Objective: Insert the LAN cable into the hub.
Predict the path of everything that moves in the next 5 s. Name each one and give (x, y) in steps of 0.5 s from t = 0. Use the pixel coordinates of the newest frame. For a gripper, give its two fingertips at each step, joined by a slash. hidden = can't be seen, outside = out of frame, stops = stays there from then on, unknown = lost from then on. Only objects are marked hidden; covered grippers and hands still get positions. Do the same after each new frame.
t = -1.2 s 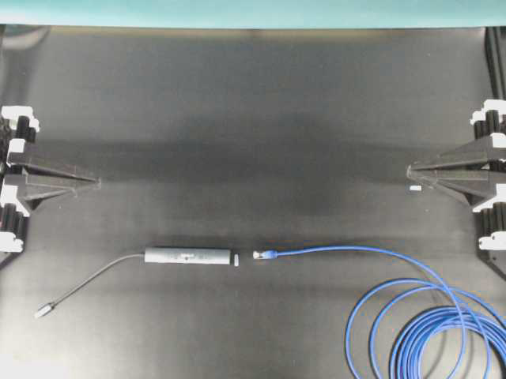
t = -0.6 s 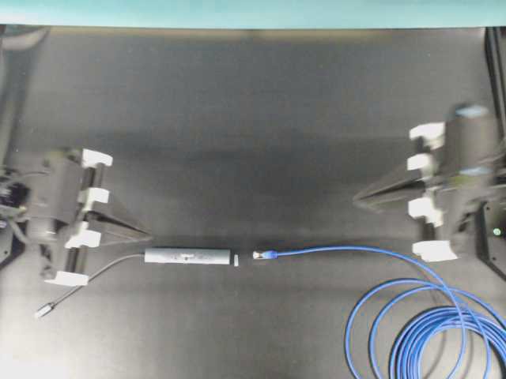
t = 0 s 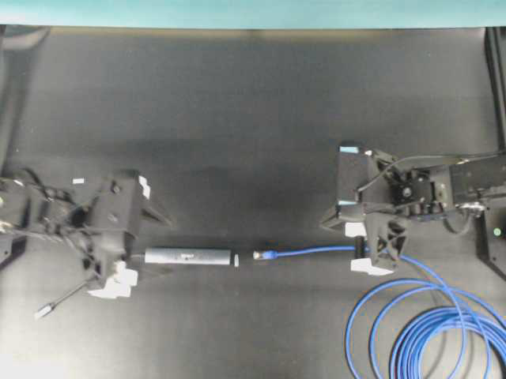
robot's left gripper: (182, 221)/(175, 269) (194, 235)/(188, 278) (200, 235)/(196, 275) (209, 245)/(208, 262) (217, 240)/(216, 258) (220, 244)/(219, 262) (218, 243)/(217, 261) stops
robot's right gripper: (320, 222)/(320, 215) (312, 226)/(312, 219) (306, 236)/(306, 229) (306, 260)/(305, 230) (286, 286)/(284, 240) (265, 273)/(266, 232) (264, 266)/(264, 253) (261, 269)/(261, 256) (252, 260)/(253, 247) (259, 273)/(259, 254) (256, 274)/(258, 240)

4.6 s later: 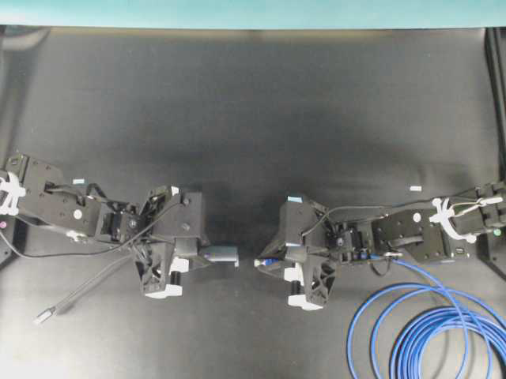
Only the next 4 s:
grey USB hub: (195, 253) (194, 253) (195, 253) (199, 250) (203, 247) (202, 250) stops
robot's left gripper: (216, 242)/(216, 260) (216, 243)/(215, 261) (216, 243)/(215, 261) (216, 242)/(215, 260) (223, 234)/(223, 252) (225, 241)/(224, 259) (228, 241)/(227, 259) (230, 243)/(228, 261) (235, 241)/(233, 259)
robot's right gripper: (260, 273)/(260, 254) (256, 275)/(259, 229) (273, 273)/(275, 230) (280, 265)/(280, 252) (263, 274)/(264, 261) (256, 256)/(257, 243) (252, 262)/(254, 249) (247, 262)/(248, 250) (246, 263)/(248, 250)

